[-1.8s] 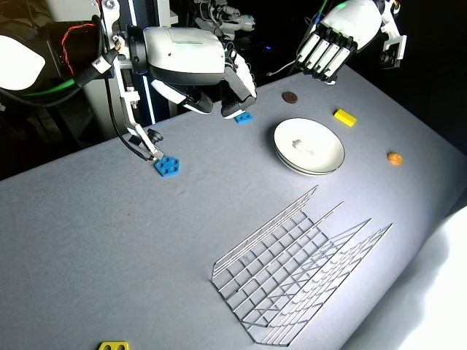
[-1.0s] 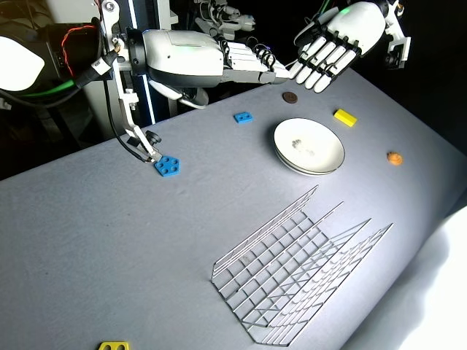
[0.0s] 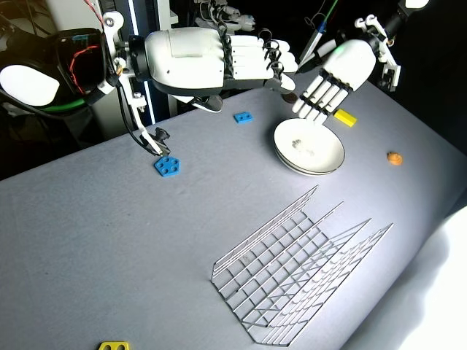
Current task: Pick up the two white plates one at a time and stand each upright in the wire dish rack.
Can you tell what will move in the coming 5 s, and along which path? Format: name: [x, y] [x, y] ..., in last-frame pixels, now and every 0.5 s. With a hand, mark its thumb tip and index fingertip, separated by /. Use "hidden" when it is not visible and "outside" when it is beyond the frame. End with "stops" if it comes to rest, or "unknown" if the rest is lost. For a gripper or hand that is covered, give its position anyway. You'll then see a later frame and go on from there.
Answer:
white plate with dark rim: [309, 146] [309, 146] [309, 146] [309, 146] [309, 146] [305, 148] [301, 149] stops
left robot hand: [218, 107]/[294, 66] [216, 111]/[290, 74] [213, 114]/[286, 81] [211, 114]/[283, 80] [209, 115]/[279, 79] [208, 115]/[281, 85] [216, 130]/[287, 98] [240, 149]/[303, 119] [258, 163]/[317, 137] [270, 166]/[318, 145] [276, 165]/[313, 149]
right robot hand: [298, 70]/[295, 110] [303, 79]/[301, 120] [308, 87]/[306, 129] [308, 89]/[306, 131] [308, 91]/[307, 133] [297, 96]/[298, 136] [287, 97]/[285, 138] [284, 97]/[283, 138] stops

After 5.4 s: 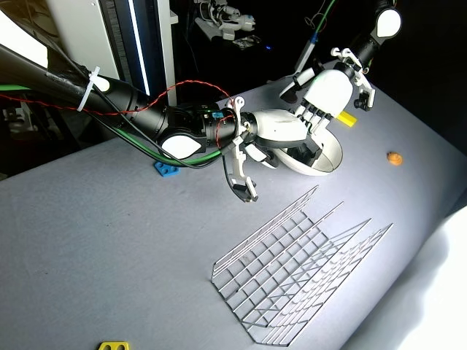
white plate with dark rim: [300, 149] [300, 150] [299, 148] [297, 147] [296, 145] [297, 139] [299, 132] [308, 148] [316, 174] [312, 195] [306, 213]
left robot hand: [275, 164]/[308, 149] [276, 163]/[308, 149] [276, 157]/[307, 146] [276, 146]/[305, 139] [277, 134]/[306, 132] [283, 120]/[310, 123] [289, 106]/[314, 115] [293, 117]/[325, 126] [299, 141]/[338, 150] [299, 163]/[338, 177] [296, 183]/[336, 204]
right robot hand: [282, 97]/[282, 139] [293, 94]/[298, 131] [306, 89]/[310, 128] [314, 87]/[319, 130] [320, 87]/[328, 131] [320, 86]/[328, 131] [321, 86]/[328, 131] [318, 85]/[325, 129] [316, 87]/[322, 131] [316, 89]/[322, 132] [318, 92]/[323, 134]

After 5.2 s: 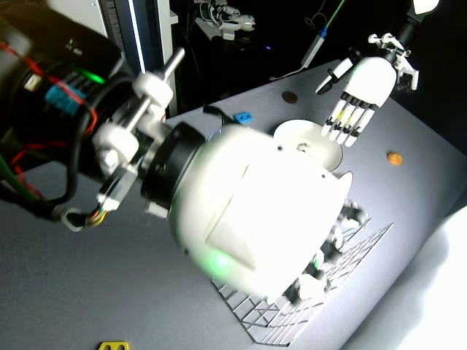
white plate with dark rim: [304, 221] [304, 230] [310, 236] [305, 245] [297, 257] [292, 264] [289, 268] stops
left robot hand: [296, 192]/[336, 215] [299, 201]/[339, 224] [309, 206]/[347, 235] [307, 213]/[339, 244] [301, 225]/[326, 254] [297, 231]/[320, 260] [293, 232]/[317, 262] [301, 228]/[338, 273] [308, 226]/[361, 284] [316, 198]/[409, 239] [304, 154]/[402, 161]

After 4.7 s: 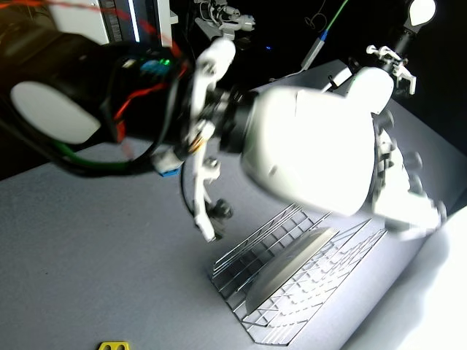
left robot hand: [321, 179]/[433, 206] [293, 137]/[381, 131] [285, 141]/[375, 117] [278, 149]/[348, 127] [280, 153]/[344, 133] [288, 155]/[350, 139] [294, 157]/[346, 145] [296, 155]/[333, 148] [295, 154]/[327, 148] [293, 153]/[323, 148] [291, 149]/[321, 144]
right robot hand: [318, 97]/[324, 141] [314, 98]/[321, 141] [313, 99]/[320, 142] [312, 99]/[319, 142] [312, 99]/[319, 142] [312, 99]/[319, 142] [312, 99]/[319, 142] [312, 99]/[320, 142] [316, 99]/[324, 142] [322, 100]/[331, 143] [326, 98]/[337, 144]

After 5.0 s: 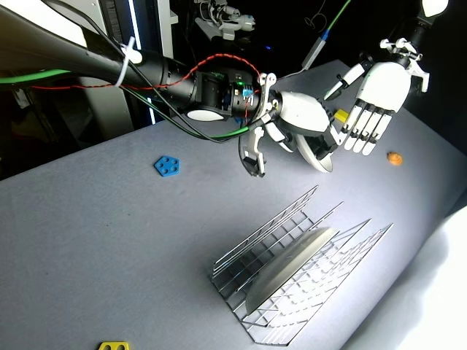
white plate with dark rim: [312, 142] [309, 142] [301, 136] [311, 129] [322, 119] [341, 114] [351, 125] [343, 135] [332, 154] [323, 170] [317, 187]
left robot hand: [291, 149]/[321, 144] [291, 134]/[318, 134] [287, 122]/[312, 125] [293, 110]/[320, 117] [302, 95]/[331, 105] [319, 83]/[350, 97] [328, 92]/[361, 108] [323, 103]/[357, 119] [312, 121]/[349, 135] [303, 137]/[341, 151] [300, 153]/[339, 169]

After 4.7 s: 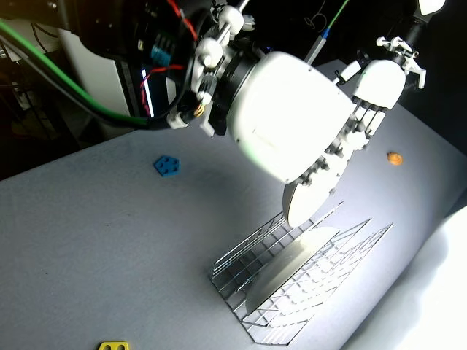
white plate with dark rim: [290, 271] [290, 271] [290, 271] [290, 271] [296, 276] [299, 279] [299, 281] [295, 287] [292, 284] [289, 280] [286, 277]
white plate with dark rim: [319, 176] [316, 195] [309, 203] [303, 211] [301, 217] stops
left robot hand: [300, 144]/[339, 157] [299, 159]/[339, 177] [294, 170]/[333, 187] [290, 181]/[326, 198] [291, 187]/[326, 205] [291, 187]/[325, 206] [293, 183]/[331, 208] [297, 170]/[343, 214] [308, 172]/[374, 219] [319, 174]/[406, 223] [328, 175]/[431, 226]

